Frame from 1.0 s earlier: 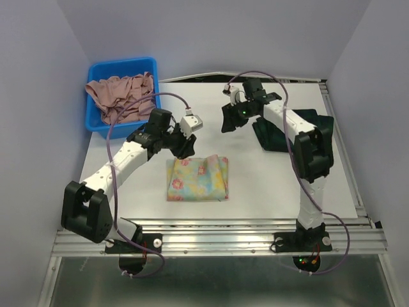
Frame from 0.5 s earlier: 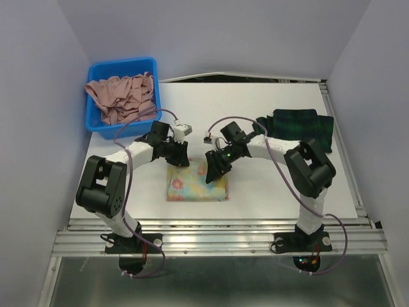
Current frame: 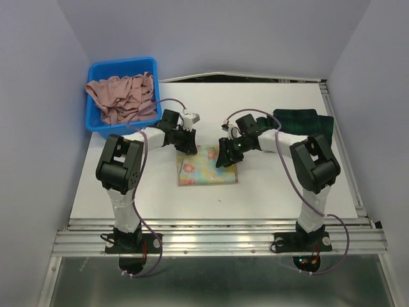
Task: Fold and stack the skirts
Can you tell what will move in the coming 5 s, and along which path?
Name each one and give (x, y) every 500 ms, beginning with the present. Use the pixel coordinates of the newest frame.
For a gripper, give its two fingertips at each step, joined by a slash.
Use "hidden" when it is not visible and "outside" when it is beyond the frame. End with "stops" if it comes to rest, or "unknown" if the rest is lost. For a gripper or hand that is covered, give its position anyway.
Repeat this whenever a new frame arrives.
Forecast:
pastel floral skirt: (207, 166) (214, 161) (215, 161) (216, 157) (222, 147) (241, 120) (286, 109) (301, 122) (298, 129) stops
robot's left gripper: (195, 151)/(197, 152) (181, 143)/(196, 148) (176, 167)/(192, 167) (193, 160)/(193, 160) (202, 142)/(202, 142) (218, 118)/(218, 118) (266, 108)/(266, 108) (277, 122)/(277, 122) (267, 124)/(276, 128) (237, 85)/(254, 93) (163, 129)/(180, 141)
robot's right gripper: (218, 166)/(225, 165) (227, 145)/(241, 144) (231, 158)/(247, 158) (233, 157)/(235, 157) (240, 146)/(240, 146) (258, 117)/(258, 117) (311, 107)/(311, 107) (322, 124)/(322, 124) (313, 131)/(326, 133) (316, 97)/(336, 100) (247, 142)/(263, 135)

